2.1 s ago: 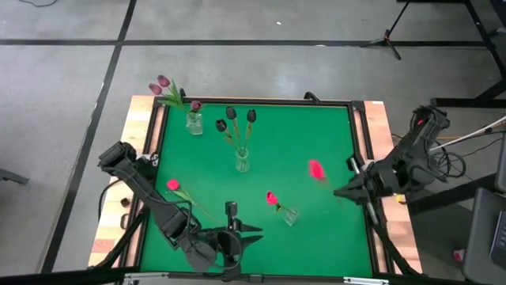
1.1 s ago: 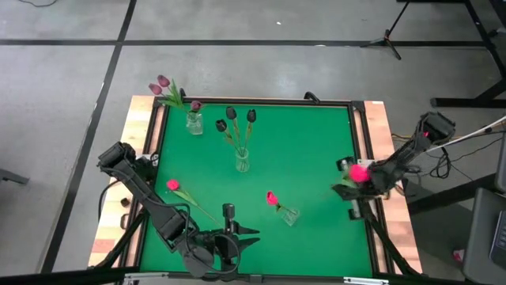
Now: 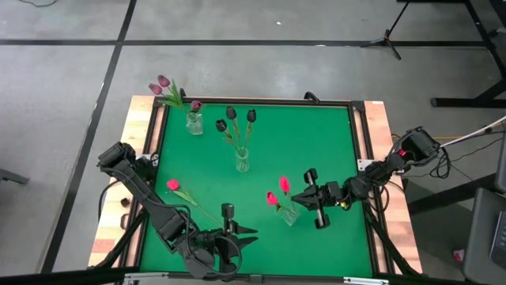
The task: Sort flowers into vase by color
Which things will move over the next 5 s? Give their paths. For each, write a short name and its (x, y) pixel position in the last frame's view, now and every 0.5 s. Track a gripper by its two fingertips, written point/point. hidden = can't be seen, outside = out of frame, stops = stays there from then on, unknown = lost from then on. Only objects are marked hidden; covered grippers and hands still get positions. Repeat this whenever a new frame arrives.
pink tulip: (288, 195) (285, 196) (282, 199) (282, 200) (282, 200) (282, 199) (283, 199) (286, 197) (288, 197) (288, 204) (289, 205)
robot's left gripper: (257, 232)/(257, 237) (257, 232)/(257, 237) (257, 231)/(257, 237) (257, 231)/(257, 237) (253, 243)/(253, 248) (262, 233)/(261, 238) (274, 193)/(275, 197) (284, 191)/(285, 195) (286, 189)/(287, 193) (287, 201)/(287, 205) (286, 202)/(286, 206)
robot's right gripper: (292, 199)/(292, 199) (291, 200)/(291, 200) (289, 202)/(289, 202) (290, 205)/(289, 201) (294, 218)/(292, 211) (282, 223)/(282, 215) (291, 234)/(290, 226) (297, 234)/(298, 225) (278, 230)/(279, 222) (278, 227)/(279, 219) (275, 225)/(276, 217)

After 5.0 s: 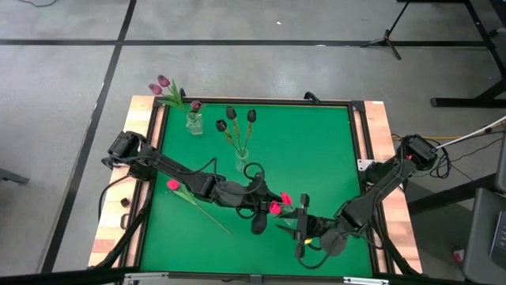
pink tulip with green leaves: (192, 202) (192, 202) (192, 202) (192, 202) (192, 202) (192, 202) (192, 203) (190, 207) (194, 207) (201, 198) (215, 170)
robot's left gripper: (286, 202)/(286, 206) (283, 204)/(284, 208) (277, 198)/(278, 202) (235, 215)/(235, 220) (211, 211)/(211, 216) (201, 210)/(201, 214) (200, 206)/(199, 210) (200, 208)/(200, 209) (208, 209)/(208, 209) (216, 201)/(216, 201) (225, 181)/(225, 181)
robot's right gripper: (275, 225)/(276, 217) (276, 218)/(277, 210) (278, 217)/(280, 209) (292, 237)/(293, 229) (298, 247)/(298, 238) (298, 247)/(299, 238) (299, 247)/(299, 238) (299, 249)/(299, 239) (299, 250)/(299, 241) (298, 252)/(298, 242) (289, 253)/(289, 243)

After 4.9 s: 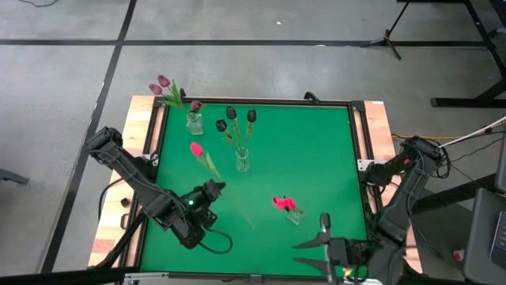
pink tulip with green leaves: (215, 172) (215, 161) (218, 154) (218, 151) (219, 152) (221, 152) (223, 151) (225, 150) (225, 149) (222, 148) (245, 128)
robot's left gripper: (224, 186)/(224, 186) (225, 173)/(225, 173) (228, 166)/(228, 166) (230, 166)/(230, 166) (231, 166)/(231, 166) (231, 167)/(231, 167) (231, 167)/(231, 167) (231, 166)/(231, 166) (232, 166)/(232, 166) (233, 166)/(233, 166) (234, 174)/(234, 174)
robot's right gripper: (293, 257)/(292, 247) (278, 202)/(279, 193) (257, 177)/(257, 170) (247, 176)/(248, 166) (240, 179)/(241, 168) (245, 176)/(247, 167) (238, 175)/(239, 166) (235, 175)/(236, 167) (232, 180)/(234, 172) (233, 175)/(233, 174) (247, 144)/(247, 144)

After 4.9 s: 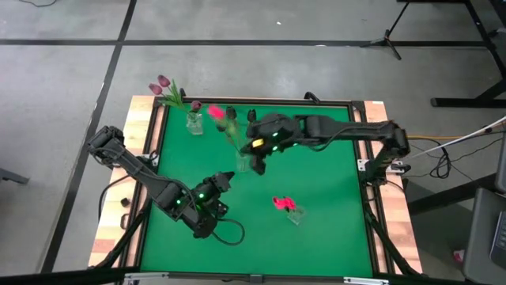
pink tulip with green leaves: (229, 131) (310, 113) (349, 130) (348, 143) (345, 156) (337, 170) (329, 179) (325, 182) (319, 184) (313, 185) (309, 187)
robot's left gripper: (234, 173)/(234, 173) (235, 191)/(235, 191) (230, 241)/(230, 241) (192, 228)/(192, 228) (207, 223)/(207, 223) (209, 226)/(209, 226) (210, 223)/(210, 223) (204, 219)/(204, 219) stops
robot's right gripper: (240, 154)/(240, 154) (296, 130)/(296, 130) (325, 150)/(325, 150) (329, 157)/(329, 157) (317, 180)/(317, 180) (316, 194)/(316, 194) (308, 195)/(308, 195) (307, 195)/(307, 195) (302, 195)/(302, 195) (298, 199)/(298, 199) (295, 201)/(295, 201)

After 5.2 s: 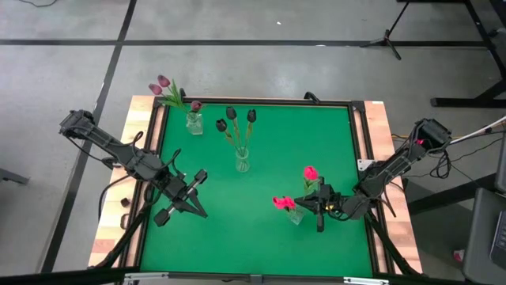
pink tulip with green leaves: (308, 188) (304, 186) (308, 199) (327, 207) (363, 201) (384, 198) (380, 197) (376, 197) (373, 196) (364, 192) (351, 186)
robot's left gripper: (206, 217)/(206, 217) (206, 217)/(206, 217) (199, 212)/(199, 212) (180, 202)/(180, 202) (117, 212)/(117, 212) (129, 201)/(129, 201) (133, 200)/(133, 200) stops
robot's right gripper: (295, 201)/(295, 201) (294, 205)/(295, 199) (302, 212)/(300, 201) (340, 213)/(330, 204) (396, 210)/(382, 200) (400, 203)/(386, 193) (389, 202)/(377, 192) (388, 201)/(375, 191) (389, 202)/(377, 192) (369, 194)/(359, 182) (355, 189)/(347, 176)

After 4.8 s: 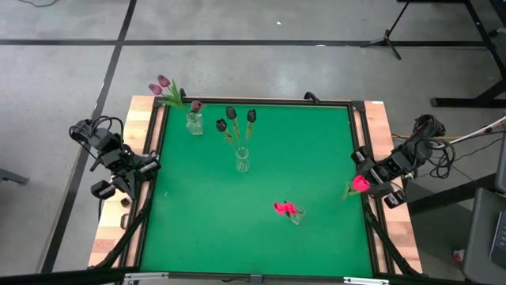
pink tulip with green leaves: (354, 188) (347, 183) (339, 185) (336, 187) (331, 189) (324, 191) (316, 194) (305, 196) (292, 197) (279, 198) (276, 199)
robot's right gripper: (362, 194)/(353, 182) (353, 184)/(345, 172) (345, 190)/(338, 178) (345, 190)/(338, 177) (338, 197)/(333, 182) (325, 201)/(320, 187) (321, 199)/(316, 184) (319, 202)/(313, 188) (318, 207)/(312, 193) (306, 178)/(308, 167) (298, 183)/(299, 174)

